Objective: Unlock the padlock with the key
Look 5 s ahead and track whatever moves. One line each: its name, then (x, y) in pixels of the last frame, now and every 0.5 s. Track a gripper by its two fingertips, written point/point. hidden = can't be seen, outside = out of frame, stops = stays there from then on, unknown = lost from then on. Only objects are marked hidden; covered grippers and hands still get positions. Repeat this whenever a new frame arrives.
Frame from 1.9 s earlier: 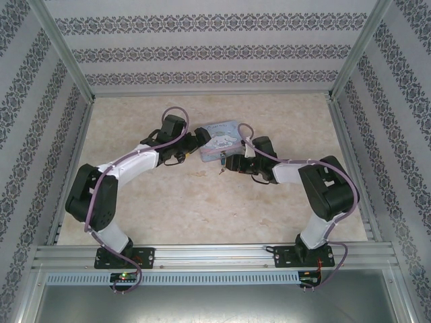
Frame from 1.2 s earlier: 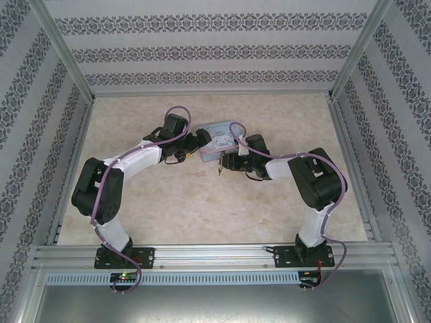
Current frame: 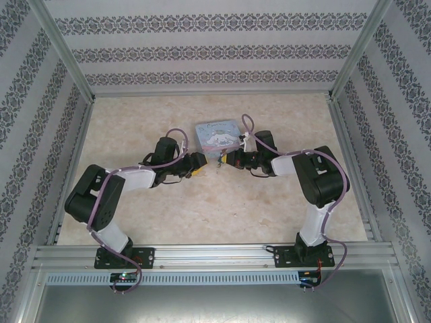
robot's left gripper: (202, 168)/(208, 162) (211, 167)/(214, 164) (212, 168)/(215, 165) (214, 165)/(216, 162) (216, 162)/(217, 161) (216, 161)/(216, 161) (216, 163)/(216, 163) (210, 173)/(218, 171) (208, 163)/(213, 158) (211, 161)/(214, 157) (213, 160)/(214, 157)

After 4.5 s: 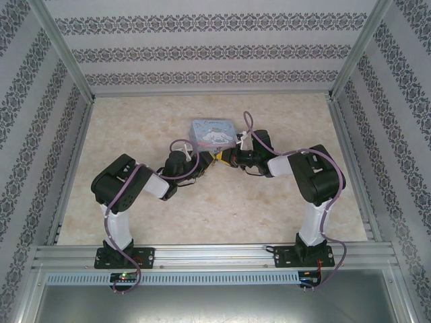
light blue cartoon tin box: (213, 137) (213, 137) (213, 137) (213, 137) (211, 140) (213, 142) stops
small silver key: (214, 161) (214, 161) (214, 161) (215, 161) (214, 163) (213, 166) (213, 170) (215, 171) (215, 171) (218, 167) (220, 163)
robot's left gripper: (211, 161)/(214, 157) (213, 160)/(214, 157) (214, 160)/(215, 158) (214, 160)/(215, 159) (214, 163)/(214, 163) (212, 165)/(214, 164) (206, 153)/(219, 150) (191, 151)/(207, 151) (185, 152)/(202, 155) (186, 152)/(202, 155) (189, 152)/(204, 154)

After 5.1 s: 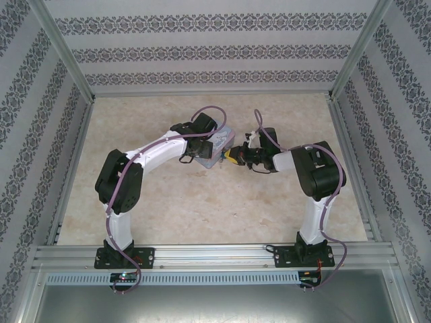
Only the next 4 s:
small blue padlock: (224, 154) (227, 153) (230, 153) (240, 147) (248, 153) stops
small silver key: (221, 162) (224, 161) (227, 160) (235, 153) (243, 157) (245, 162) stops
robot's left gripper: (190, 151)/(205, 153) (195, 150)/(209, 151) (196, 150)/(210, 151) (198, 149)/(211, 151) (192, 149)/(213, 151) (167, 128)/(193, 128) (124, 136)/(151, 134) (108, 155)/(133, 151) (127, 156)/(150, 156)
robot's right gripper: (227, 155)/(227, 155) (232, 153)/(232, 153) (234, 154)/(234, 154) (244, 139)/(244, 139) (251, 156)/(252, 158) (259, 149)/(269, 161) (286, 129)/(308, 139) (289, 147)/(313, 152) (280, 148)/(302, 149)

